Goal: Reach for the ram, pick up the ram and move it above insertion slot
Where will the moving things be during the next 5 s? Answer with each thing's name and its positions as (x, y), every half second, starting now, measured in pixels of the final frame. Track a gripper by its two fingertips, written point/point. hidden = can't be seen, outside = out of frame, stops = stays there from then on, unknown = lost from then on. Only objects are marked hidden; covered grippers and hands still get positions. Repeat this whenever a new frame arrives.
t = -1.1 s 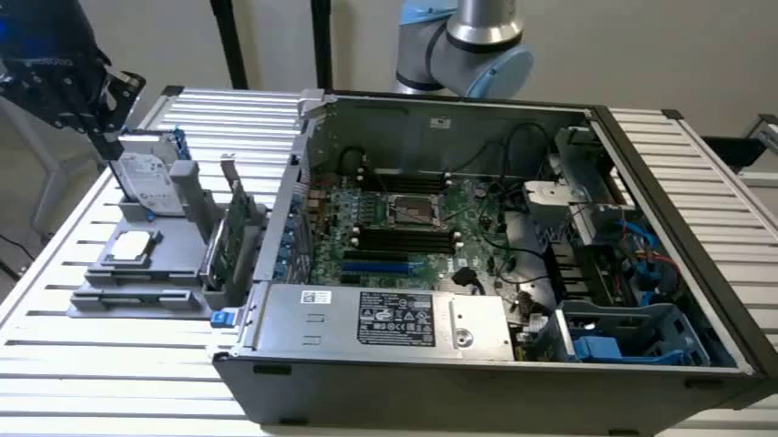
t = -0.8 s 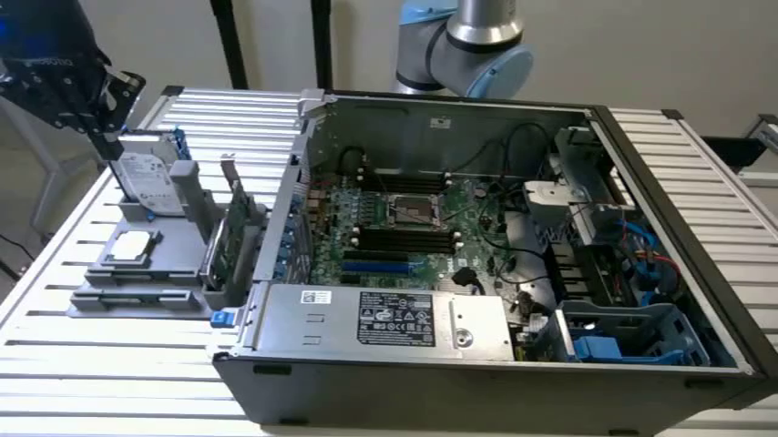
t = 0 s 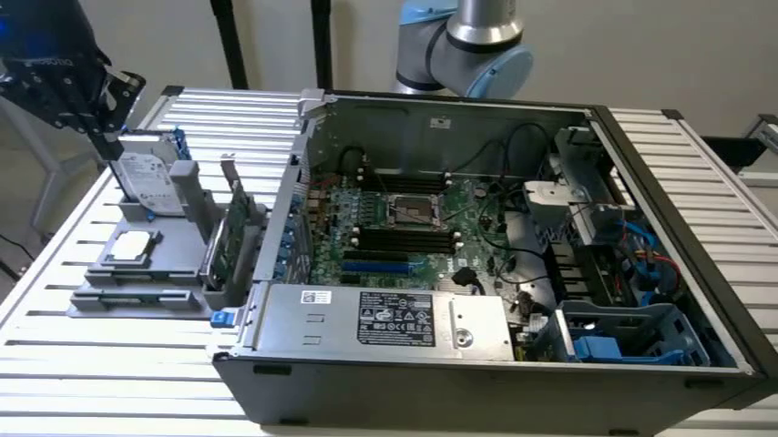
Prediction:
black two-finger gripper: (111, 159)/(119, 153) (104, 170)/(112, 163) (97, 180)/(105, 174) (90, 191)/(98, 185) (83, 200)/(92, 194) (81, 203)/(90, 197) stops

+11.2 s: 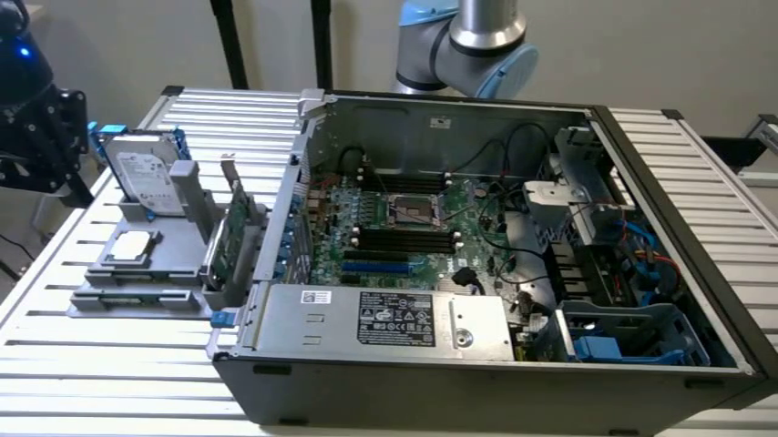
black two-finger gripper: (83, 206)/(91, 200) (83, 207)/(91, 200) (81, 209)/(92, 199) (79, 213)/(93, 198) (81, 219)/(95, 200) (83, 226)/(98, 204) (86, 232)/(101, 210) (90, 239)/(105, 217) (94, 245)/(108, 224) (97, 252)/(112, 230) (101, 258)/(115, 236)

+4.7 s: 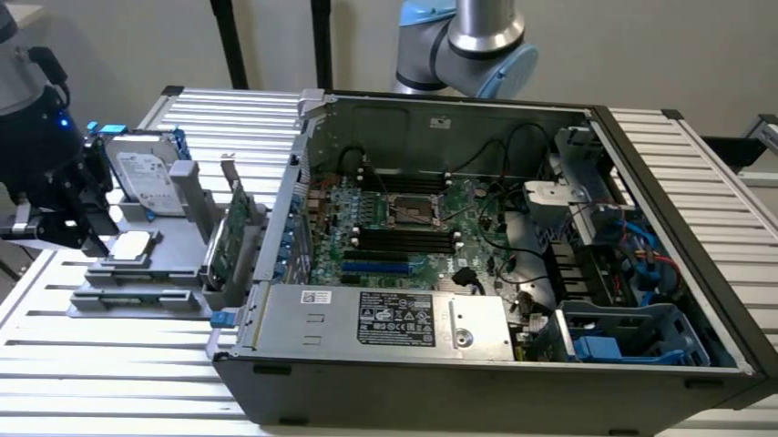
black two-finger gripper: (98, 255)/(113, 233) (102, 260)/(116, 238) (106, 265)/(119, 243) (110, 270)/(122, 248) (114, 275)/(126, 253) (117, 280)/(129, 258) (120, 285)/(132, 262) (124, 290)/(135, 267) (127, 295)/(138, 272) (131, 300)/(142, 277) (133, 303)/(144, 280)

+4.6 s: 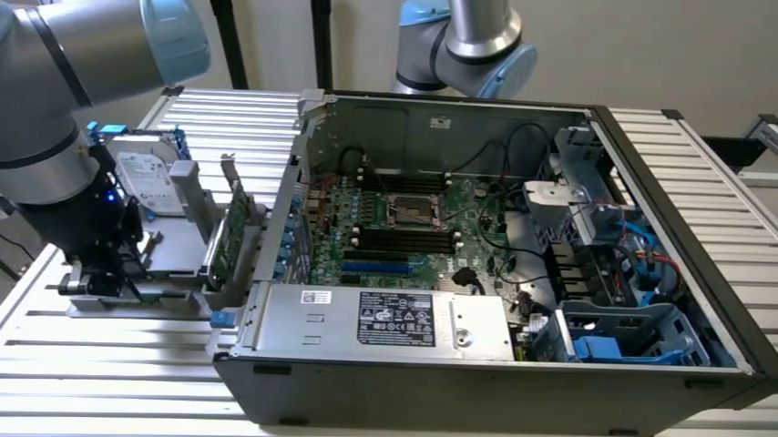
green RAM stick: (134, 299) (134, 299) (134, 299) (134, 299) (134, 299) (134, 299) (134, 299) (133, 298) (132, 296) (127, 290) (122, 283)
black two-finger gripper: (131, 301)/(142, 278) (134, 303)/(145, 280) (136, 305)/(146, 282) (137, 306)/(147, 284) (138, 305)/(147, 287) (142, 300)/(145, 295) (142, 300)/(145, 295) (142, 299)/(144, 294) (141, 297)/(143, 293) (136, 291)/(139, 286) (131, 284)/(134, 279)

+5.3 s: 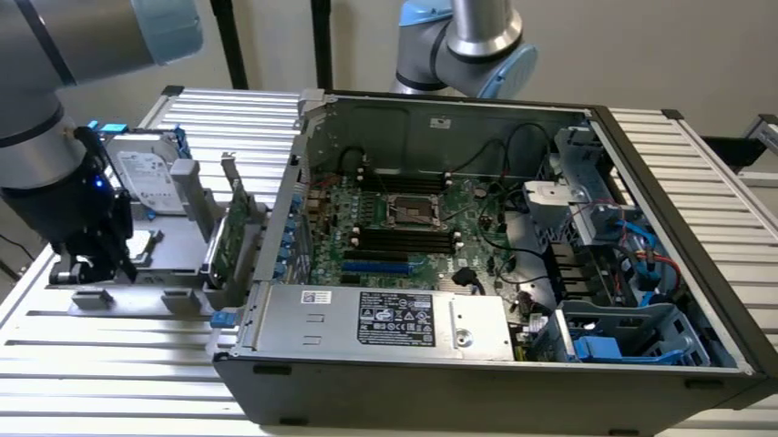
green RAM stick: (119, 279) (112, 269) (106, 258) (109, 245) (120, 231) (132, 216) (146, 200) (160, 185) (183, 180) (208, 178) (235, 178)
black two-finger gripper: (128, 280)/(131, 276) (121, 270)/(124, 265) (116, 258)/(120, 253) (120, 245)/(124, 240) (131, 232)/(135, 226) (143, 217)/(147, 211) (157, 202)/(161, 196) (171, 187)/(175, 181) (195, 183)/(198, 177) (219, 181)/(222, 175) (244, 181)/(247, 175)

